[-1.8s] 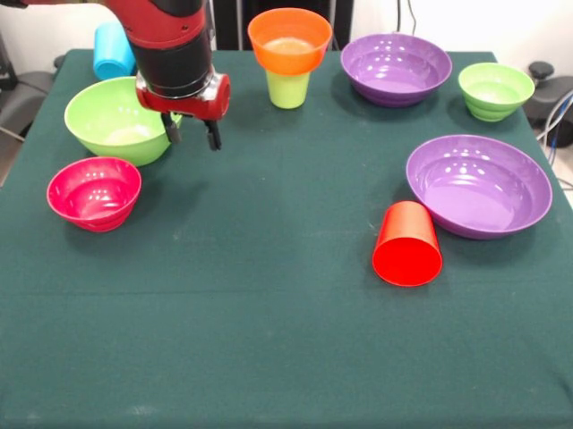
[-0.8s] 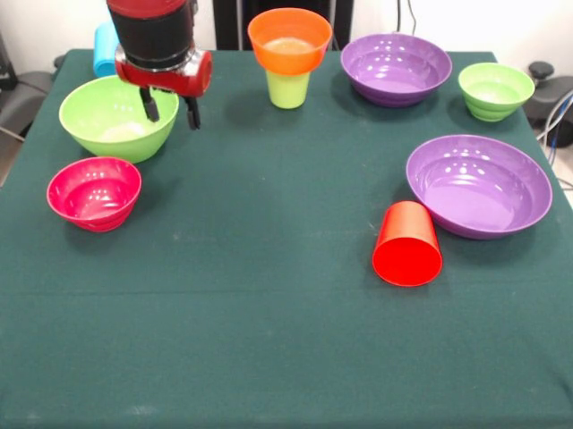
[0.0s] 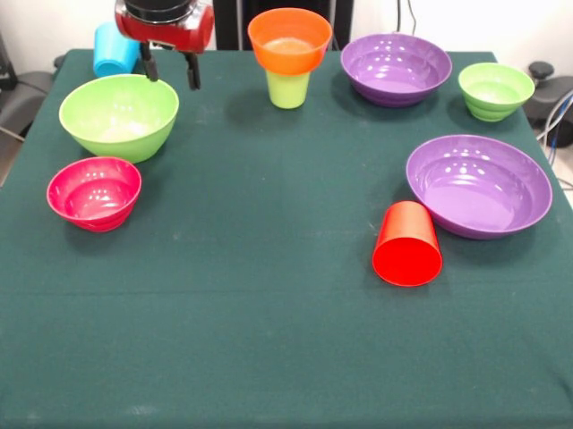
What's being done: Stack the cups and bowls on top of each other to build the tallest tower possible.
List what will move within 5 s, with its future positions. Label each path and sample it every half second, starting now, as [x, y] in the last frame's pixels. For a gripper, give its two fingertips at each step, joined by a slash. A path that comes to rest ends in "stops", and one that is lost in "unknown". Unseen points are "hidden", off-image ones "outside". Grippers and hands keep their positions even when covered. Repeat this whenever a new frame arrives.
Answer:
large green bowl: [119, 117] [119, 117] [123, 115] [125, 114] [123, 116] [122, 113] [113, 111] [106, 112] [103, 99] [109, 76] [113, 55]
red and black robot gripper: [153, 80]/[195, 88] [157, 85]/[196, 93] [164, 97]/[201, 105] [169, 109]/[204, 117] [167, 119]/[199, 127] [163, 122]/[184, 132] [153, 124]/[170, 132] [148, 116]/[162, 123] [147, 96]/[160, 103] [155, 77]/[167, 84] [160, 60]/[171, 66]

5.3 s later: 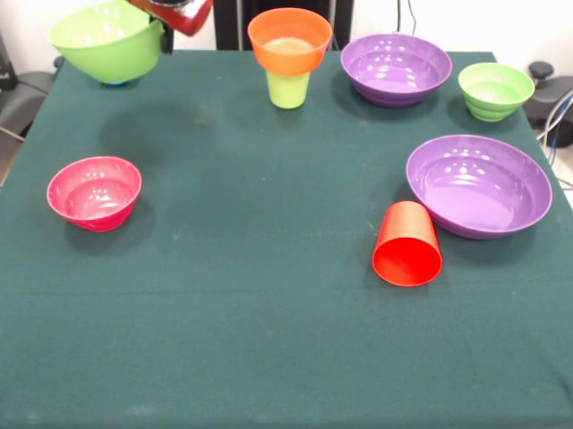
large green bowl: [108, 41] [99, 4] [108, 2] hidden hidden hidden hidden hidden [235, 1] [240, 2] [243, 2]
red and black robot gripper: [156, 46]/[167, 53] [144, 4]/[154, 11] outside outside outside outside outside outside outside outside outside

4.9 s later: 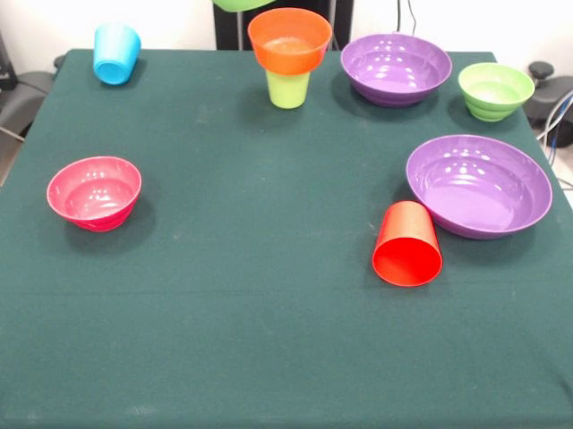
large green bowl: [242, 2] [247, 2] [258, 3] [264, 3] [268, 3] [273, 3] [266, 5] [262, 8] [264, 10] [263, 14] [269, 14]
red and black robot gripper: outside outside outside outside outside outside [300, 14]/[309, 20] [296, 25]/[305, 31] [296, 34]/[305, 40] [299, 42]/[308, 48] [299, 45]/[308, 53]

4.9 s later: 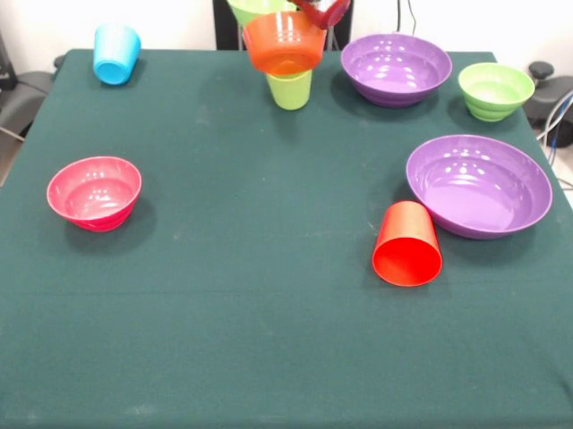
large green bowl: [271, 13] [260, 21] [254, 22] [256, 22] [271, 16] [298, 15] [320, 18] [328, 20] [328, 20] [325, 17] [326, 7]
orange bowl: [285, 42] [269, 52] [266, 55] [267, 55] [278, 48] [289, 37] [297, 31] [297, 30] [295, 30] [295, 33] [294, 46]
red and black robot gripper: [303, 44]/[312, 51] [286, 52]/[295, 59] [281, 54]/[290, 61] [282, 54]/[291, 61] [298, 49]/[307, 56] [319, 43]/[327, 51] [333, 44]/[341, 51] [342, 43]/[350, 50] [342, 43]/[350, 50] [344, 35]/[352, 42] [356, 9]/[364, 14]

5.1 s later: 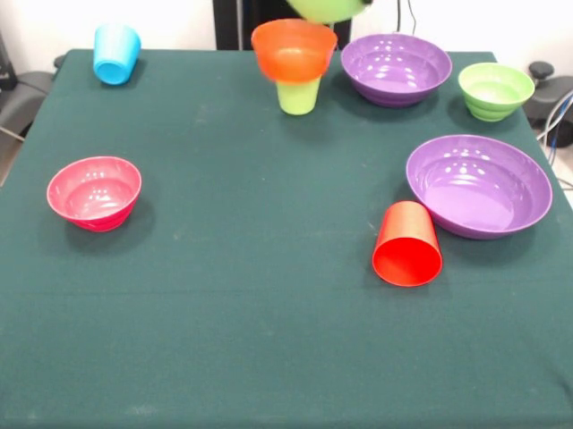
large green bowl: [327, 4] hidden hidden hidden [286, 2] [260, 11] [243, 41] [271, 43] [271, 52] [271, 59] [270, 61]
orange bowl: [294, 50] [267, 104] [275, 112] [271, 114] [271, 114] [271, 114] [271, 114] [271, 114] [267, 112] stops
light green cup: [298, 84] [299, 79] [312, 58] [295, 56] [268, 56] [245, 59] [242, 62] [250, 59] [236, 53] [210, 51] [176, 56]
red and black robot gripper: [361, 0]/[368, 4] outside outside outside outside [287, 24]/[296, 31] [269, 61]/[278, 68] [282, 80]/[290, 88] [276, 87]/[284, 94] [274, 93]/[282, 100] [272, 97]/[280, 104]

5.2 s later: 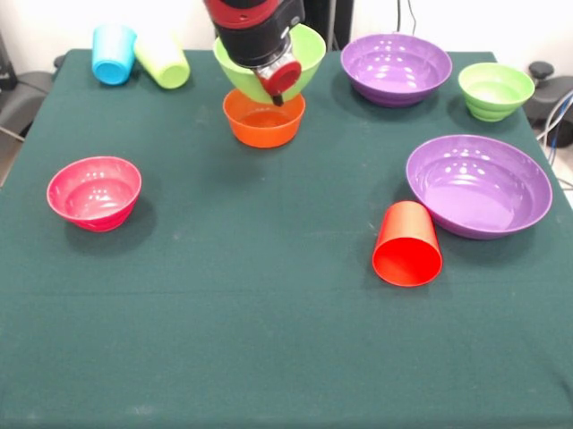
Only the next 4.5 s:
large green bowl: [269, 62] [261, 69] [259, 83] [261, 89] [257, 90] [255, 92] [255, 94] [262, 95] [264, 97] [266, 97]
light green cup: [162, 59] [153, 62] [148, 63] stops
blue cup: [114, 54] [104, 54] [99, 55] stops
red and black robot gripper: [270, 98]/[278, 105] [265, 104]/[273, 111] [262, 118]/[270, 125] [261, 125]/[269, 132] [255, 126]/[275, 146] [249, 129]/[275, 156] [247, 128]/[273, 157] [250, 111]/[277, 137] [264, 65]/[292, 84] [280, 44]/[310, 62]

